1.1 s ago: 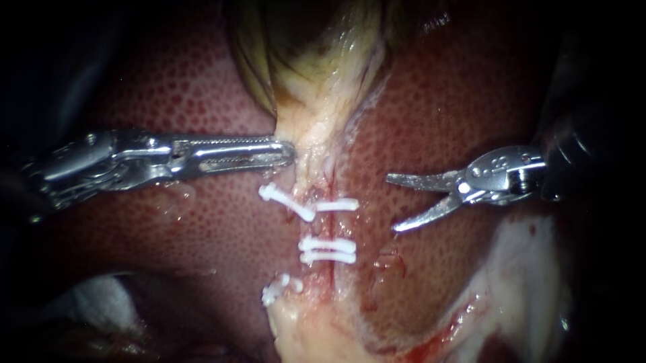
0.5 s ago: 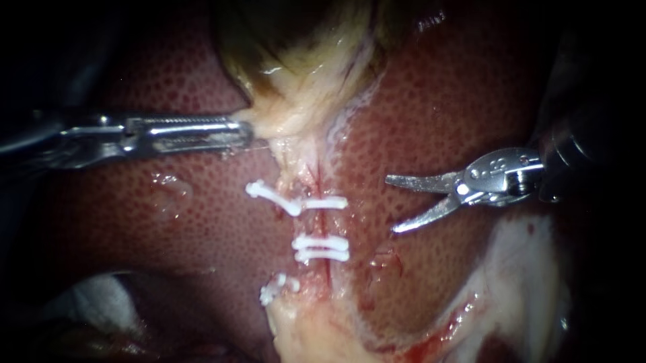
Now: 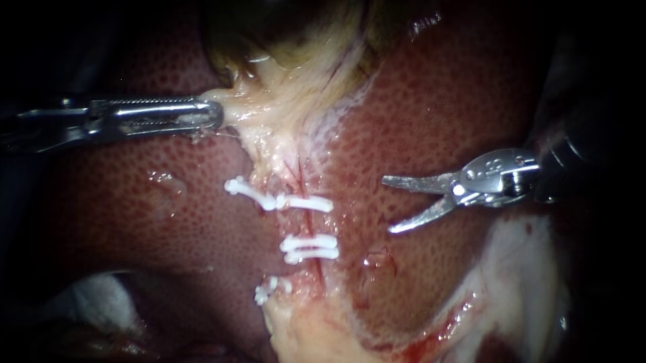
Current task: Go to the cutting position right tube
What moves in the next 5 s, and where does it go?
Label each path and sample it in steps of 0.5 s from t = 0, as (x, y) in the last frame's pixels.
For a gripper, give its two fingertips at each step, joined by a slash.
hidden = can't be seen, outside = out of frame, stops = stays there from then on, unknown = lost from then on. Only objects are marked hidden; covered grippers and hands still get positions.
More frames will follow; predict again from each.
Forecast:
right gripper: (383, 179)/(389, 230) (345, 189)/(344, 236) (316, 199)/(310, 243) (299, 209)/(293, 253) (283, 219)/(276, 263) (295, 219)/(290, 260) (307, 219)/(304, 258) (315, 219)/(315, 257) (318, 220)/(320, 258) (313, 221)/(314, 258) (303, 222)/(301, 256)

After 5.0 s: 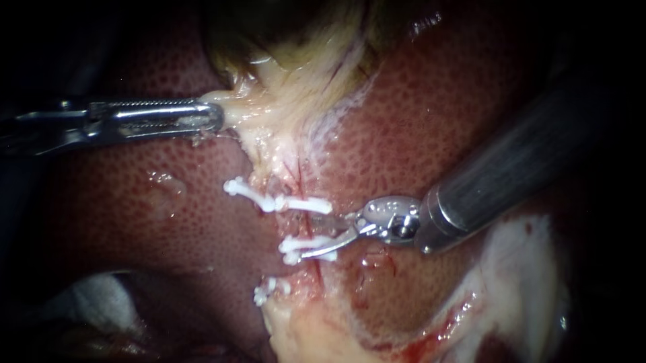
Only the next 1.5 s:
right gripper: (303, 222)/(301, 256) (290, 223)/(283, 263) (271, 223)/(268, 262) (253, 221)/(257, 257)

